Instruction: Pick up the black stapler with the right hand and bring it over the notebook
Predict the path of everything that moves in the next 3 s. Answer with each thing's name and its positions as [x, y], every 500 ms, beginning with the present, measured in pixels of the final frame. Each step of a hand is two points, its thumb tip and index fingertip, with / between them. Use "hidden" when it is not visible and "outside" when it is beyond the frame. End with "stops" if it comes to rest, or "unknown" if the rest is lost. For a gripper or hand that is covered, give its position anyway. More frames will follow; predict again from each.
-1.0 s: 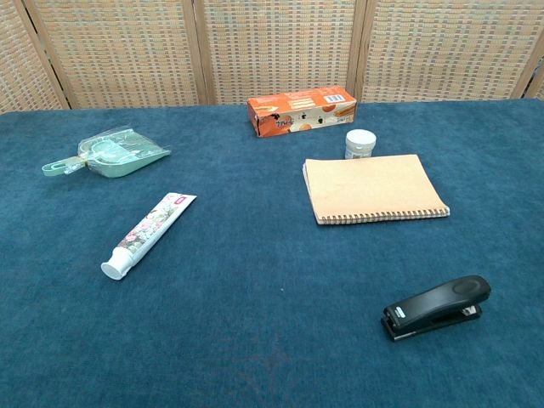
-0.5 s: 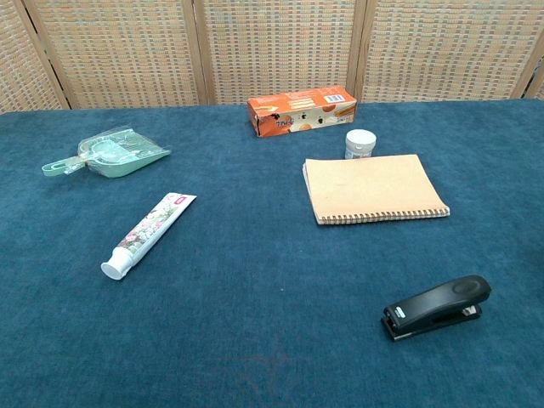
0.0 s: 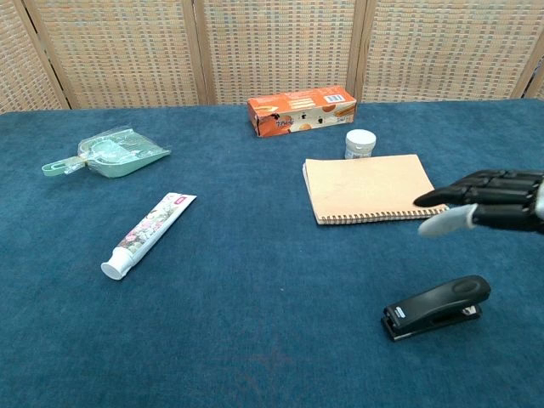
black stapler: [436, 308] [436, 308] [429, 288] [412, 232] [382, 173] [377, 182] [377, 182]
right robot hand: [542, 302]/[421, 229] [462, 343]/[357, 273] [434, 309]/[385, 273] [406, 245]/[384, 225] [375, 181]/[358, 164] [378, 190]/[347, 161] [404, 158]/[349, 92]

